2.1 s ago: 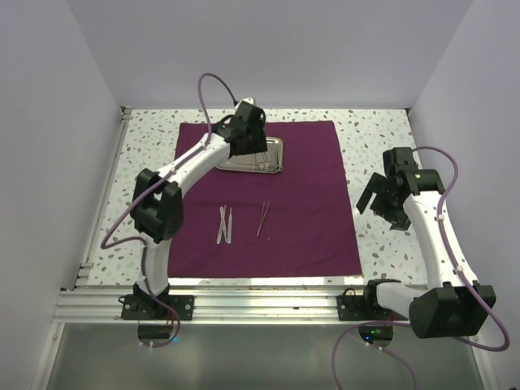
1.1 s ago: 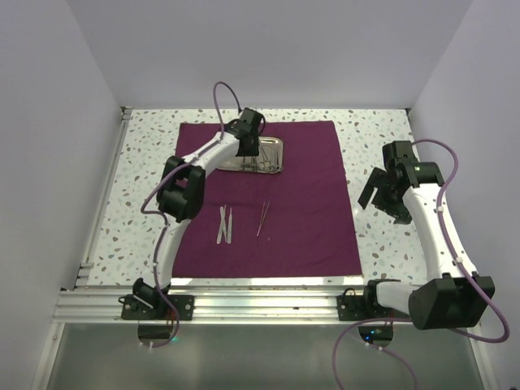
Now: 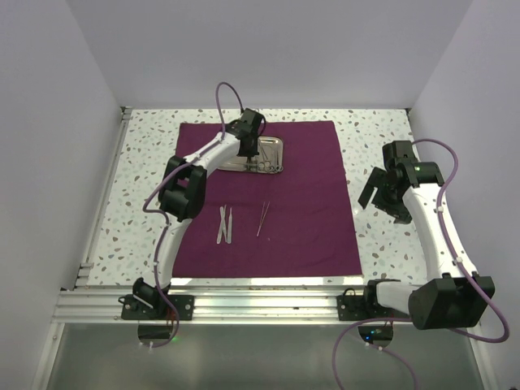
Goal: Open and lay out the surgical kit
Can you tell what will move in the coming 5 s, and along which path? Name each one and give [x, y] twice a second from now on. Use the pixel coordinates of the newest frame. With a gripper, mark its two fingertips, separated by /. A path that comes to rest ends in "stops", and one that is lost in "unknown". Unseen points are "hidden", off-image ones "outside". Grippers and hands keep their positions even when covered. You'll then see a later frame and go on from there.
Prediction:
thin steel tweezers: [248, 155] hidden [253, 210] stops
thin steel tweezers: [257, 155] [257, 155] [257, 155] hidden [257, 155] [257, 155] [257, 155] [254, 155] [248, 175] [256, 213] [258, 215]
robot's left gripper: [249, 155]/[249, 155] [253, 171]/[253, 171] [250, 212]/[250, 212] [237, 182]/[259, 183] [245, 154]/[262, 155] [251, 157]/[258, 158] [256, 159]/[258, 159] [257, 159]/[257, 159] [249, 174]/[249, 174] [250, 212]/[265, 212] [220, 179]/[242, 174]
robot's right gripper: [366, 207]/[394, 220] [363, 206]/[391, 218] [359, 207]/[389, 219] [361, 206]/[391, 218] [363, 206]/[394, 218] [365, 205]/[396, 217] [365, 205]/[396, 217] [365, 204]/[396, 217] [362, 203]/[393, 215] [356, 198]/[386, 210] [299, 142]/[326, 150]

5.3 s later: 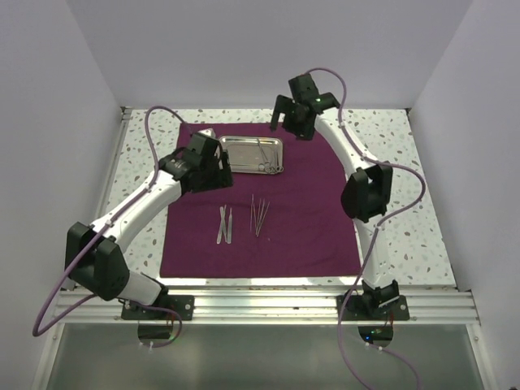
robot's left gripper: [209, 187]/[231, 183] [202, 184]/[224, 181] [198, 185]/[220, 181] [195, 184]/[217, 180] [192, 183]/[215, 179] [208, 172]/[230, 171] [252, 151]/[271, 152] [271, 160]/[279, 161] [266, 161]/[266, 161] [256, 150]/[270, 151] [256, 154]/[272, 155]
robot's right gripper: [272, 131]/[295, 138] [265, 149]/[285, 154] [266, 158]/[281, 163] [266, 159]/[276, 161] [265, 160]/[276, 162] [273, 151]/[298, 154] [299, 169]/[328, 171] [326, 185]/[358, 188] [324, 180]/[356, 184] [306, 164]/[336, 168] [314, 175]/[344, 179]

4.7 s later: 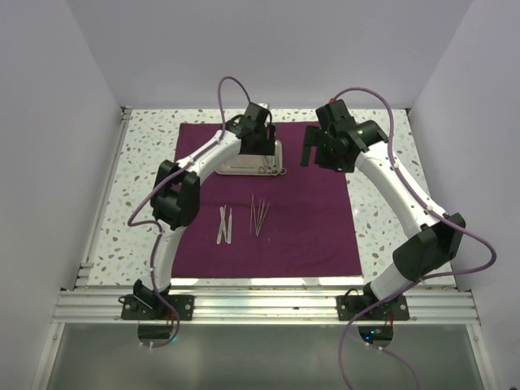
steel scissors: [269, 160] [266, 160] [243, 159] [238, 158] [239, 145] [261, 163] [293, 213] [301, 225] stops
ring-handled steel forceps: [264, 158] [261, 158] [240, 158] [235, 158] stops
robot's left gripper: [254, 153]/[272, 153] [257, 151]/[270, 153] [241, 149]/[242, 150] [233, 149]/[233, 149] [242, 138]/[242, 138] [278, 160]/[278, 160] [300, 207]/[308, 208] [288, 166]/[301, 166] [263, 159]/[275, 160] [267, 156]/[278, 157] [269, 158]/[277, 159]
robot's right gripper: [306, 164]/[335, 169] [318, 178]/[349, 183] [319, 181]/[349, 185] [317, 181]/[348, 185] [317, 181]/[348, 185] [328, 180]/[360, 187] [343, 195]/[376, 202] [344, 195]/[377, 202] [346, 192]/[380, 199] [347, 192]/[380, 199] [354, 193]/[388, 200]

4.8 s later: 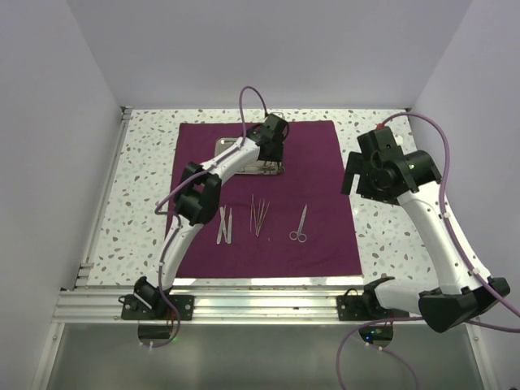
steel scissors: [277, 160] [272, 159] [271, 158] [272, 158] [272, 158] [272, 158] [270, 158] [266, 158] [263, 160] [265, 166] [267, 170]
robot's left gripper: [267, 159]/[277, 160] [267, 160]/[269, 160] [269, 161]/[269, 161] [271, 154]/[271, 154] [262, 149]/[279, 150] [260, 148]/[276, 152] [252, 144]/[268, 148] [259, 143]/[266, 145] [265, 146]/[265, 146] [275, 155]/[275, 155] [276, 161]/[276, 161]

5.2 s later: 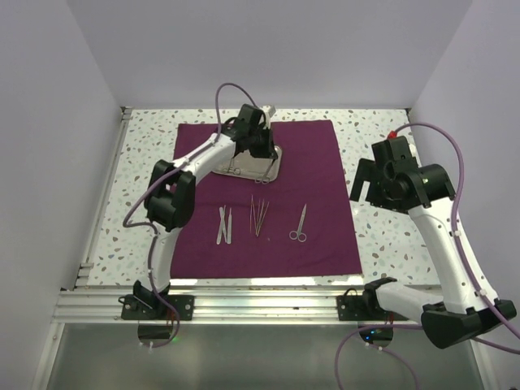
steel scissors: [267, 169] [305, 223] [307, 225] stops
ring-handled steel forceps: [233, 159] [233, 159] [233, 159] [233, 159] [233, 159] [233, 159] [234, 159] [235, 159] [235, 161] [238, 159] [271, 166]
robot's left gripper: [277, 157]/[277, 157] [314, 206]/[314, 206] [304, 182]/[323, 185] [233, 130]/[250, 132] [234, 142]/[250, 145] [233, 143]/[245, 145] [237, 144]/[241, 145] [239, 144]/[239, 144] [243, 146]/[243, 146] [242, 144]/[242, 144] [271, 146]/[271, 146]

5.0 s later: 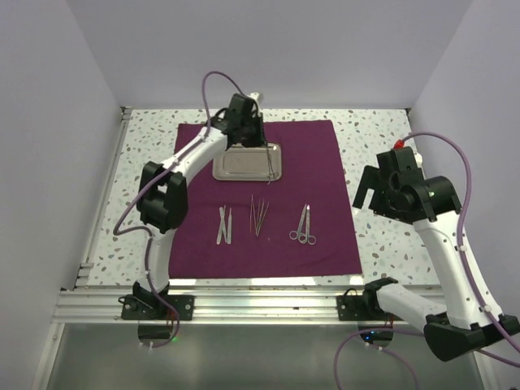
steel tray: [247, 162] [258, 170] stops
ring-handled steel forceps: [269, 164] [296, 188] [301, 193] [301, 193] [301, 193] [302, 194] [300, 191] [302, 200] [310, 220] [321, 236] [321, 236]
robot's left gripper: [266, 144]/[266, 144] [290, 164]/[290, 164] [294, 163]/[304, 165] [302, 181]/[311, 185] [302, 184]/[309, 188] [308, 191]/[308, 191] [306, 187]/[306, 187] [299, 185]/[299, 185] [303, 210]/[303, 210] [310, 210]/[321, 210] [238, 164]/[266, 163]
robot's right gripper: [360, 204]/[393, 214] [362, 206]/[396, 216] [362, 207]/[396, 216] [363, 206]/[397, 216] [362, 206]/[396, 216] [364, 207]/[398, 216] [364, 208]/[398, 217] [364, 206]/[398, 215] [361, 210]/[395, 217] [357, 211]/[391, 217] [352, 177]/[386, 185]

